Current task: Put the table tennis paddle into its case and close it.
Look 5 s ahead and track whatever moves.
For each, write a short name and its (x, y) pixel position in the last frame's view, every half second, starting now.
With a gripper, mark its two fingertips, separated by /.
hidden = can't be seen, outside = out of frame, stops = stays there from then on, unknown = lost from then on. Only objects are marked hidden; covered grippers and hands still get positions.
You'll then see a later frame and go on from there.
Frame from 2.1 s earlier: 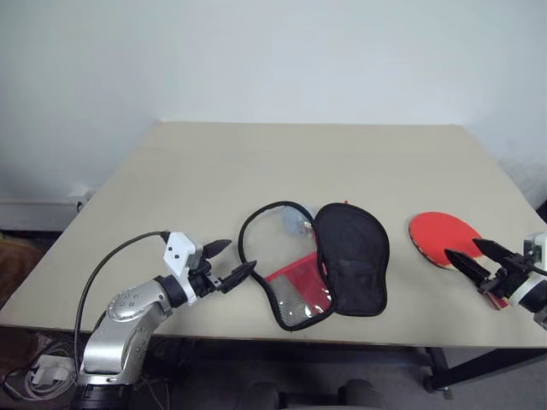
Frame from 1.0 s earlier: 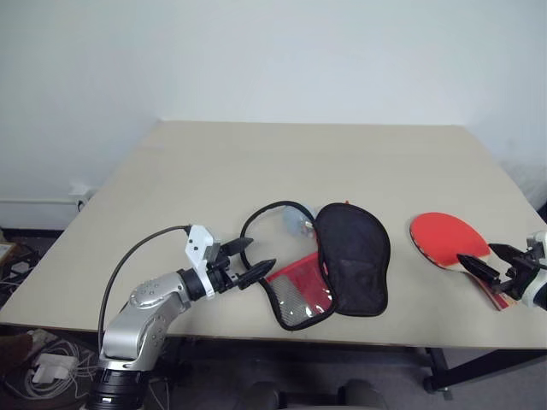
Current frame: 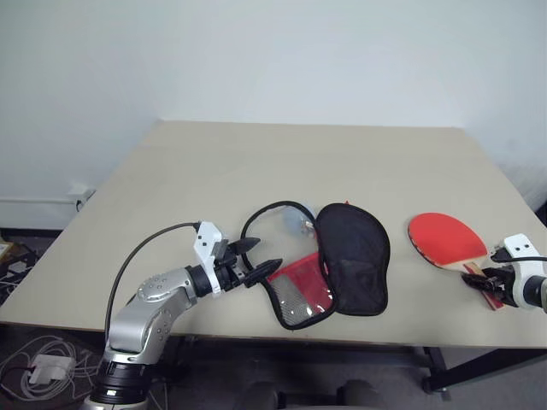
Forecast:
red table tennis paddle: (452, 249) (445, 242) (417, 223) (379, 218) (354, 238) (350, 244) stops
red and black paddle case: (315, 261) (315, 261) (315, 261) (315, 261) (314, 261) (312, 261) (310, 261) (308, 260) (315, 257) (340, 252) (349, 256)
left gripper: (283, 260)/(261, 239) (287, 257)/(265, 236) (297, 253)/(276, 232) (304, 252)/(284, 231) (304, 252)/(285, 231) (299, 251)/(280, 230) (273, 243)/(253, 223) (218, 229)/(198, 208) (270, 264)/(259, 236) (313, 258)/(302, 235) (329, 265)/(313, 247)
right gripper: (462, 276)/(481, 271) (458, 271)/(476, 266) (423, 254)/(441, 250) (380, 249)/(397, 246) (354, 266)/(371, 262) (348, 264)/(369, 260) (351, 232)/(380, 229) (368, 200)/(394, 202) (384, 181)/(410, 183) (403, 173)/(427, 175) (376, 225)/(404, 217)

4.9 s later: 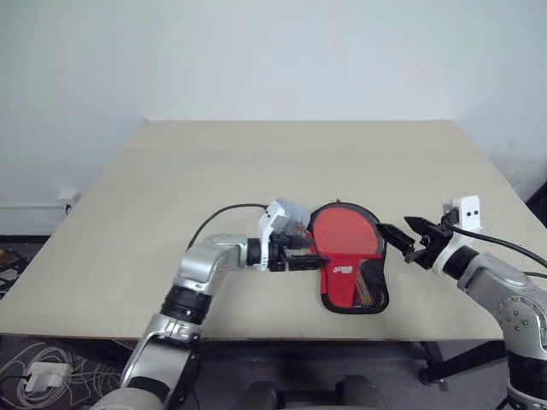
red table tennis paddle: (348, 244) (353, 243) (362, 246) (362, 245) (356, 254) (350, 278) (350, 285) stops
red and black paddle case: (349, 256) (352, 257) (362, 260) (364, 260) (358, 269) (350, 296) (351, 304) stops
blue plush zipper charm: (292, 216) (296, 216) (302, 215) (300, 217) (294, 222) (285, 235) (287, 239) stops
left gripper: (330, 261)/(315, 242) (326, 283)/(309, 268) (363, 272)/(356, 266) (360, 279)/(353, 273) (345, 293)/(339, 286) (333, 322)/(328, 313) (334, 332)/(329, 323) (325, 309)/(319, 300) (311, 273)/(303, 263) (297, 236)/(287, 225) (286, 236)/(277, 222)
right gripper: (376, 225)/(404, 217) (375, 226)/(403, 220) (379, 225)/(409, 220) (387, 221)/(418, 218) (391, 218)/(423, 217) (391, 220)/(422, 219) (386, 224)/(418, 222) (370, 235)/(399, 230) (346, 253)/(373, 243) (322, 271)/(346, 255) (321, 272)/(345, 256)

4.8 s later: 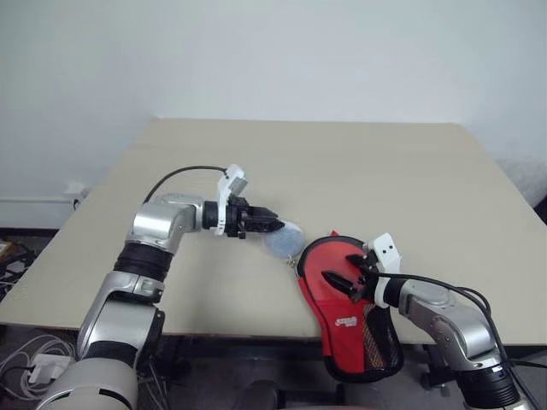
blue plush zipper charm: (284, 239) (285, 240) (290, 234) (294, 228) (298, 222) (322, 213) (345, 220) (342, 218) (327, 209) (320, 208) (317, 208)
left gripper: (285, 225)/(279, 216) (289, 252)/(274, 230) (296, 247)/(284, 232) (299, 239)/(289, 228) (302, 231)/(294, 223) (326, 222)/(318, 215) (353, 226)/(340, 211) (356, 227)/(339, 206) (333, 231)/(321, 208) (335, 265)/(325, 235) (345, 285)/(335, 252)
right gripper: (321, 272)/(345, 256) (320, 271)/(344, 255) (320, 272)/(344, 255) (325, 271)/(344, 259) (330, 271)/(344, 264) (331, 271)/(344, 265) (331, 272)/(344, 266) (331, 274)/(348, 264) (342, 260)/(359, 252) (340, 220)/(360, 213) (319, 207)/(343, 199)

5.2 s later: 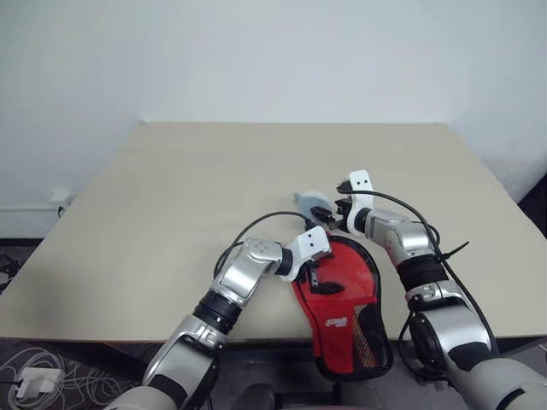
red table tennis paddle: (339, 288) (339, 288) (339, 288) (343, 289) (352, 291) (360, 294) (361, 296) stops
red and black paddle case: (343, 307) (343, 307) (343, 307) (346, 307) (354, 310) (361, 312) (362, 314) stops
blue plush zipper charm: (315, 208) (326, 208) (337, 208) (365, 222) (401, 253) (436, 284) (435, 296) (433, 300) (431, 303) (433, 309) (435, 315)
left gripper: (344, 288)/(334, 255) (346, 288)/(335, 254) (347, 287)/(336, 254) (350, 289)/(340, 255) (355, 292)/(345, 257) (360, 295)/(350, 260) (361, 296)/(351, 261) stops
right gripper: (310, 209)/(334, 202) (325, 211)/(343, 205) (339, 214)/(351, 209) (367, 230)/(379, 226) (403, 262)/(418, 259) (438, 294)/(457, 291) (439, 303)/(462, 298) (437, 304)/(465, 297) (439, 297)/(464, 289) (435, 302)/(453, 294) (430, 307)/(443, 299)

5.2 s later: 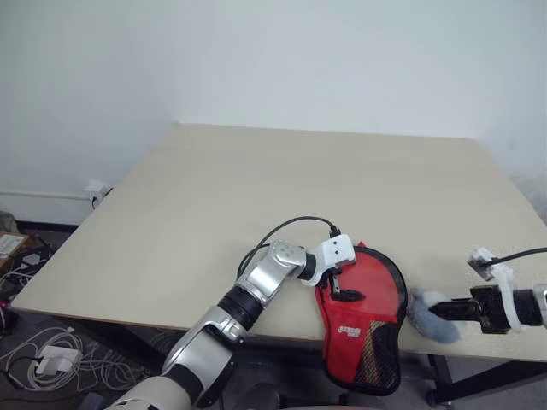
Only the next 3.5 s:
blue plush zipper charm: (436, 317) (449, 339) (456, 359) (451, 374) (435, 389) (419, 403) (415, 383) (414, 380)
left gripper: (365, 296)/(355, 262) (368, 298)/(357, 263) (370, 299)/(359, 264) (370, 300)/(359, 265) (369, 299)/(358, 264) (368, 298)/(357, 264) (366, 297)/(356, 263) (338, 288)/(327, 256)
right gripper: (428, 309)/(438, 302) (444, 333)/(455, 327) (452, 356)/(464, 350) (449, 374)/(462, 366) (436, 390)/(449, 381) (424, 407)/(437, 396) (410, 372)/(420, 356) (414, 285)/(429, 277)

